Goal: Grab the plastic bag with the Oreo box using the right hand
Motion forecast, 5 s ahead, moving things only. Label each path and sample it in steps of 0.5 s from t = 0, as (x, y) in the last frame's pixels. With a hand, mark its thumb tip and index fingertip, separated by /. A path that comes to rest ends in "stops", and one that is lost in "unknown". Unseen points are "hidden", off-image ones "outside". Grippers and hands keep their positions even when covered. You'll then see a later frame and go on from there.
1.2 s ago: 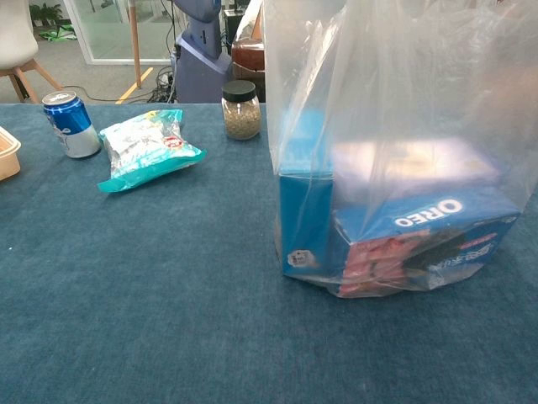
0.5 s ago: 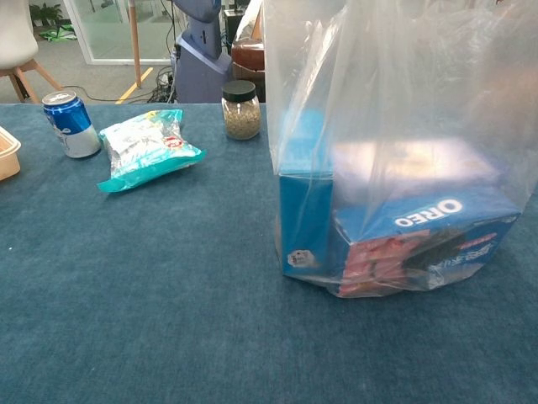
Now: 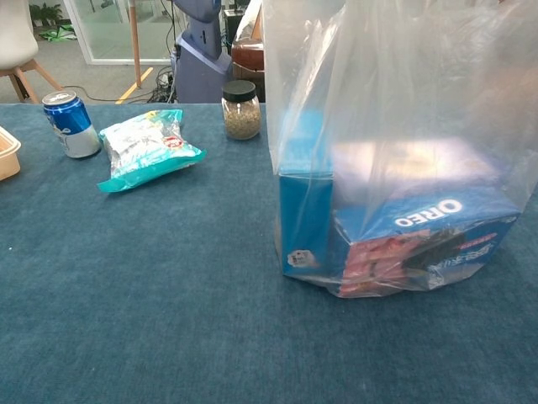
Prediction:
clear plastic bag with Oreo and snack boxes: (397, 147) (397, 147) (399, 148) (400, 149) (397, 151) (392, 151) (380, 150) (376, 152) (375, 154) (376, 152) (372, 145)
right robot hand: outside outside outside (503, 32)/(462, 3) (471, 66)/(389, 20) (405, 53)/(295, 12) (370, 0)/(297, 13) outside (324, 0)/(235, 0) outside outside

